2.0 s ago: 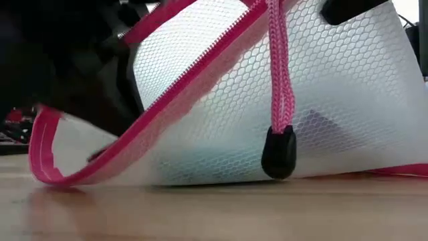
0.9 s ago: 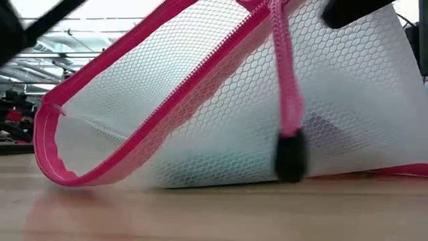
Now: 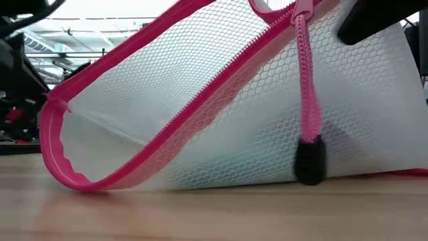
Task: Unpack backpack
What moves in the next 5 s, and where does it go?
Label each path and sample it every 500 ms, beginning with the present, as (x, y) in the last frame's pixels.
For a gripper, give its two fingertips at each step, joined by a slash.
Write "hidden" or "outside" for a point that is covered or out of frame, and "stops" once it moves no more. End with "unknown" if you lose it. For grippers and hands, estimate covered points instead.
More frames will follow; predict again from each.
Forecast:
white mesh pouch with pink zipper: (254, 99) (254, 99) (254, 99) (255, 99) (257, 99) (258, 99) (259, 98) (258, 99) (257, 99) (260, 98) (269, 96)
teal calculator: (242, 160) (242, 160) (242, 160) (242, 160) (242, 160) (242, 160) (242, 160) (242, 160) (242, 160) (246, 158) (259, 152)
left gripper: (57, 137)/(74, 131) (33, 137)/(53, 133) (51, 142)/(72, 135) (90, 151)/(107, 144) (90, 148)/(108, 142) (90, 146)/(109, 139) (90, 144)/(110, 137) (44, 64)/(87, 74) (33, 27)/(90, 32) (136, 141)/(158, 112) (173, 160)/(189, 138)
right gripper: (343, 40)/(339, 32) (344, 41)/(340, 33) (347, 42)/(343, 34) (348, 42)/(344, 34) (349, 42)/(345, 34) (349, 43)/(345, 35) (350, 43)/(346, 35) (350, 42)/(346, 34) (350, 43)/(346, 35) (355, 44)/(351, 36) (358, 44)/(354, 36)

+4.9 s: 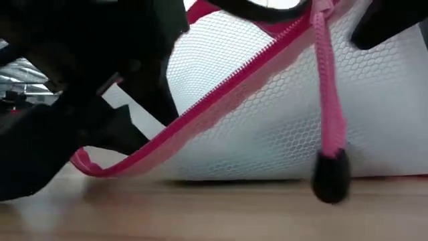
white mesh pouch with pink zipper: (266, 96) (279, 98) (284, 98) (290, 98) (302, 101) (308, 102) (308, 102) (303, 104) (302, 104) stops
teal calculator: (254, 153) (278, 152) (284, 150) (285, 148) (290, 145) (291, 145) (278, 139) (246, 117) (227, 108) (225, 121) (225, 145)
left gripper: (171, 159)/(186, 137) (185, 160)/(201, 140) (211, 151)/(225, 127) (237, 146)/(249, 118) (261, 151)/(272, 128) (268, 150)/(277, 133) (256, 127)/(266, 113) (230, 89)/(240, 76) (213, 81)/(222, 67) (216, 95)/(226, 79) (215, 103)/(226, 86)
right gripper: (356, 46)/(352, 37) (365, 36)/(361, 28) (362, 30)/(358, 22) (359, 26)/(355, 18) (358, 23)/(354, 15) (356, 24)/(352, 16) (356, 24)/(352, 16) (356, 32)/(352, 24) (357, 36)/(353, 28) stops

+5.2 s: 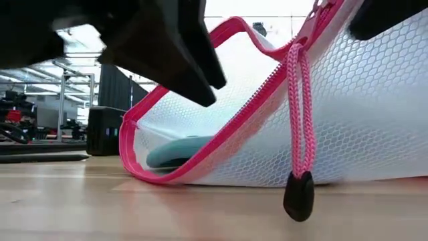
white mesh pouch with pink zipper: (300, 102) (300, 102) (300, 101) (301, 98) (307, 98) (315, 95) (314, 95) (311, 100) (312, 102) (312, 104) (313, 105)
teal calculator: (224, 157) (224, 157) (228, 156) (241, 148) (259, 144) (271, 137) (263, 128) (229, 118) (182, 112) (135, 106) (122, 108)
left gripper: (212, 104)/(223, 86) (184, 141)/(190, 123) (184, 162)/(191, 141) (193, 159)/(200, 139) (206, 152)/(212, 129) (217, 143)/(221, 125) (216, 133)/(219, 120) (188, 118)/(193, 105) (135, 99)/(142, 87) (82, 80)/(92, 70) (66, 79)/(77, 69)
right gripper: (354, 37)/(350, 29) (354, 37)/(350, 29) (353, 37)/(349, 29) (351, 37)/(347, 29) (344, 38)/(340, 30) (342, 40)/(338, 32) (344, 40)/(340, 32) stops

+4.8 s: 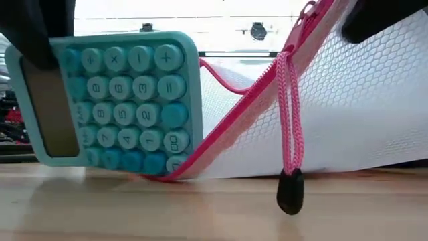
white mesh pouch with pink zipper: (313, 105) (314, 105) (315, 102) (312, 99) (314, 103) (312, 104) (316, 111) (321, 116) (325, 120) (330, 124) (334, 127)
teal calculator: (107, 102) (145, 115) (183, 126) (187, 121) (138, 112) (102, 106) (82, 109) (102, 114) (102, 114) (106, 120) (118, 135)
left gripper: (51, 68)/(62, 59) (88, 96)/(99, 84) (137, 114)/(144, 102) (135, 110)/(143, 99) (85, 86)/(95, 77) (44, 77)/(55, 70) (33, 77)/(43, 71) (62, 77)/(71, 71) (64, 77)/(73, 71) (79, 77)/(88, 71) (113, 76)/(120, 70)
right gripper: (348, 39)/(344, 31) (347, 40)/(343, 32) (343, 40)/(339, 32) (345, 41)/(341, 33) (355, 41)/(351, 33) (363, 45)/(359, 37) (382, 52)/(378, 44) (397, 57)/(393, 49) (398, 56)/(394, 48) stops

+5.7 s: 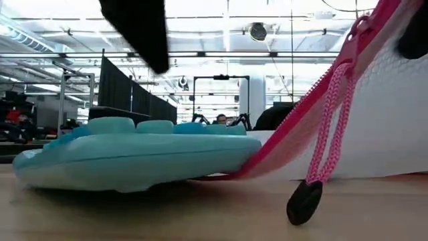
white mesh pouch with pink zipper: (341, 131) (343, 131) (339, 130) (332, 129) (332, 133) stops
teal calculator: (135, 155) (135, 157) (102, 162) (46, 168) (4, 164) (7, 163) (7, 163) (7, 163) (13, 160) (27, 155) (27, 155)
left gripper: (160, 74)/(166, 68) (237, 62)/(272, 39) (234, 137)/(268, 112) (169, 189)/(176, 177) (84, 174)/(92, 168) (95, 155)/(103, 150) outside outside outside (57, 130)/(45, 126) (91, 57)/(87, 51)
right gripper: (403, 56)/(399, 48) (410, 55)/(406, 47) (409, 55)/(405, 47) (406, 56)/(402, 48) (417, 56)/(413, 48) stops

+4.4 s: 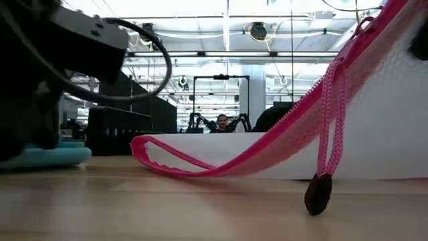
white mesh pouch with pink zipper: (333, 133) (333, 133) (334, 133) (337, 134) (337, 134) (337, 134) (337, 134) (335, 130) (330, 120) (311, 173) (311, 173)
teal calculator: (27, 155) (27, 155) (27, 155) (27, 155) (27, 155) (27, 155) (27, 155) (30, 154) (37, 155) stops
left gripper: (48, 149)/(35, 145) (91, 57)/(87, 51) outside outside outside outside outside outside outside outside outside
right gripper: (415, 58)/(411, 50) (415, 58)/(411, 50) (417, 59)/(413, 51) (422, 61)/(418, 53) (423, 61)/(419, 53) (423, 61)/(419, 53) (424, 61)/(420, 53) (425, 53)/(422, 45) (427, 33)/(425, 24) outside (234, 51)/(221, 13)

